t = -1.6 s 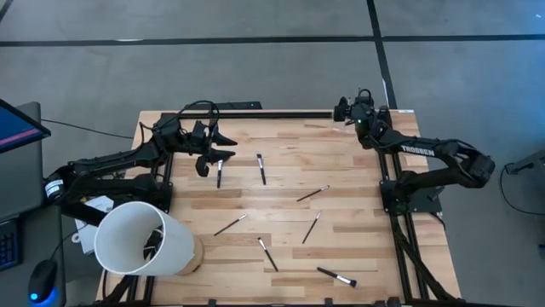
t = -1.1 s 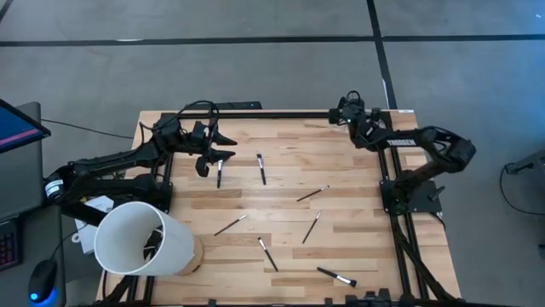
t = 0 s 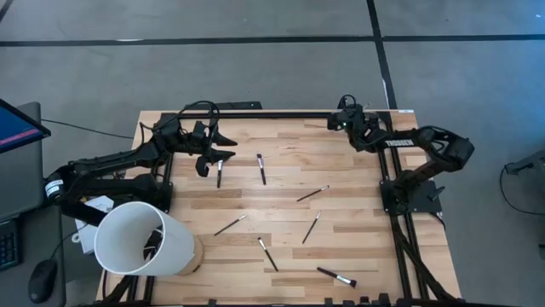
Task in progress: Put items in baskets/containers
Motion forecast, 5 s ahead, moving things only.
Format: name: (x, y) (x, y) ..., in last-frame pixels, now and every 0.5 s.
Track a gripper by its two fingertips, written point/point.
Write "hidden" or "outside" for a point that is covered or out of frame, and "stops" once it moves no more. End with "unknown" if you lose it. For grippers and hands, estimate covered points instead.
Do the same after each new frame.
fan makeup brush: (220, 171) (220, 171) (220, 171) (220, 171) (220, 171) (220, 171) (220, 171) (220, 171) (232, 164) (247, 156) (259, 150)
robot's left gripper: (237, 145)/(235, 153) (243, 145)/(241, 153) (245, 131)/(246, 140) (252, 135)/(254, 143) (247, 135)/(252, 141) (228, 149)/(233, 153) (217, 161)/(225, 165) (214, 165)/(221, 168) (215, 168)/(218, 169) (230, 151)/(232, 152) (261, 151)/(261, 153)
robot's right gripper: (346, 110)/(351, 110) (333, 114)/(337, 113) (317, 127)/(321, 125) (312, 129)/(315, 127) (315, 125)/(317, 123) (321, 110)/(323, 107) (307, 102)/(310, 99) (297, 109)/(299, 106) (294, 119)/(296, 116) (294, 128)/(296, 125) (289, 158)/(289, 153)

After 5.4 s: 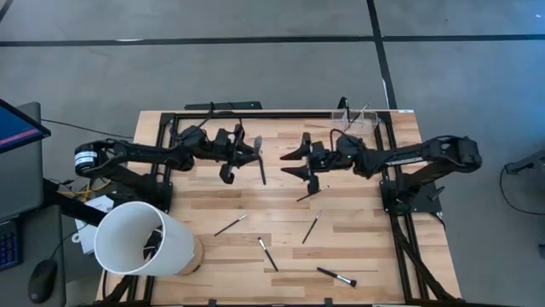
fan makeup brush: (259, 151) (268, 153) (268, 150) (269, 149) (270, 151) (271, 151) (271, 147) (300, 133) (337, 115) (368, 106) (380, 104)
robot's left gripper: (261, 154)/(261, 157) (270, 155)/(270, 158) (270, 153)/(269, 156) (272, 153)/(272, 157) (274, 153)/(273, 156) (274, 154)/(274, 158) (275, 152)/(275, 156) (258, 131)/(260, 140) (255, 137)/(257, 145) (254, 140)/(256, 148) (253, 141)/(255, 149)
robot's right gripper: (281, 168)/(280, 158) (270, 162)/(270, 153) (271, 164)/(270, 156) (271, 164)/(269, 156) (271, 162)/(270, 155) (270, 159)/(269, 154) (269, 155)/(269, 153) (279, 131)/(280, 129) (329, 109)/(331, 109) (363, 107)/(365, 107) (376, 105)/(378, 106)

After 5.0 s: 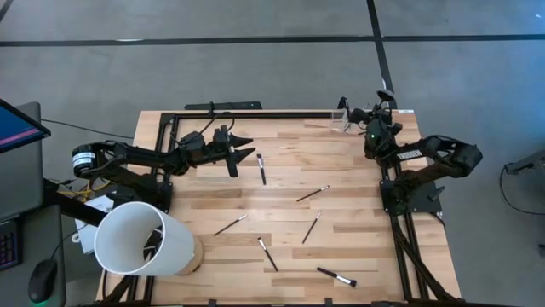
fan makeup brush: (380, 104) (375, 106) (367, 107) (364, 108) (360, 114) (354, 119) (350, 121) stops
robot's left gripper: (253, 141)/(255, 149) (254, 142)/(256, 150) (253, 143)/(254, 151) (254, 146)/(255, 155) (254, 148)/(255, 156) (254, 148)/(255, 156) (254, 148)/(255, 156) (254, 147)/(255, 155) (251, 144)/(254, 151) (251, 146)/(254, 153) (252, 155)/(258, 161)
robot's right gripper: (376, 105)/(378, 106) (371, 107)/(373, 107) (365, 107)/(368, 108) (362, 109)/(365, 109) (360, 110)/(364, 110) (360, 111)/(370, 112) (351, 108)/(363, 108) (320, 143)/(328, 138) (311, 169)/(315, 165) (310, 193)/(315, 188) (309, 189)/(313, 183)

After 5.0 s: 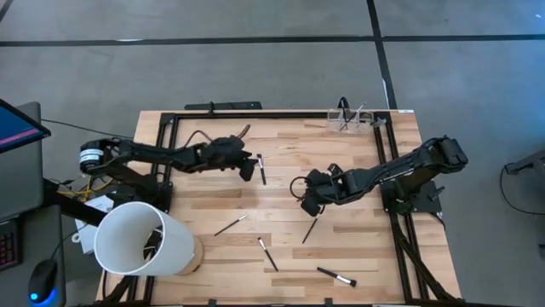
robot's left gripper: (252, 155)/(258, 161) (250, 160)/(259, 165) (246, 158)/(255, 162) (251, 164)/(261, 169) (252, 160)/(262, 164) (250, 160)/(260, 164) (255, 161)/(264, 165) (258, 163)/(268, 166) (257, 160)/(267, 163) (260, 163)/(270, 166) (257, 166)/(266, 170)
robot's right gripper: (309, 189)/(313, 183) (312, 172)/(316, 165) (306, 159)/(310, 153) (304, 162)/(308, 156) (306, 172)/(309, 165) stops

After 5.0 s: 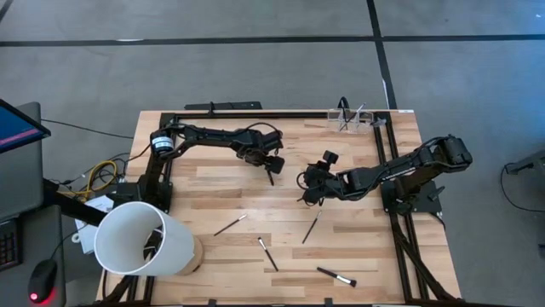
flat makeup brush: (268, 171) (254, 171) (255, 170) (261, 165) (264, 166) (264, 172) (263, 174) (263, 174) (264, 173) (265, 169) (269, 154)
robot's left gripper: (257, 166)/(266, 170) (255, 167)/(257, 168) (260, 165)/(261, 165) (272, 158)/(273, 160) (266, 161)/(266, 162) (265, 170)/(265, 172) (265, 172)/(264, 174) (265, 172)/(265, 174) (266, 172)/(265, 173) (266, 172)/(266, 174) (264, 150)/(264, 158)
robot's right gripper: (305, 171)/(308, 165) (304, 172)/(308, 165) (302, 172)/(305, 165) (285, 179)/(286, 172) (278, 177)/(278, 168) (259, 181)/(261, 171) (260, 174)/(261, 167) (260, 177)/(261, 170) (260, 178)/(261, 172) (261, 172)/(261, 169) (265, 150)/(266, 149)

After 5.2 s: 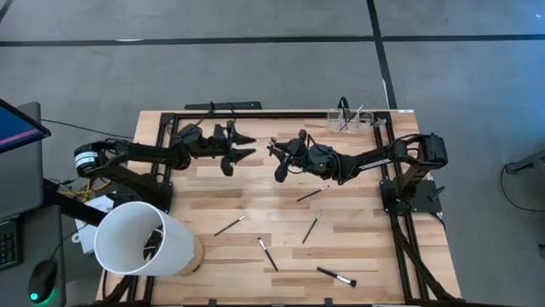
flat makeup brush: (272, 147) (328, 126) (366, 113) (371, 114) (368, 115) (365, 116) stops
robot's left gripper: (256, 142)/(256, 151) (249, 140)/(248, 149) (249, 139)/(248, 149) (249, 139)/(249, 149) (249, 140)/(249, 149) (249, 141)/(249, 150) (249, 141)/(249, 150) (249, 141)/(249, 150) (250, 141)/(250, 150) (254, 155)/(255, 163) (255, 168)/(257, 176)
robot's right gripper: (268, 145)/(269, 143) (327, 118)/(329, 118) (363, 107)/(365, 107) (367, 112)/(369, 113) (364, 113)/(368, 114) (359, 113)/(367, 115) (356, 110)/(363, 111) (327, 129)/(332, 126) (312, 151)/(316, 148) (299, 170)/(302, 166) (293, 165)/(295, 159)

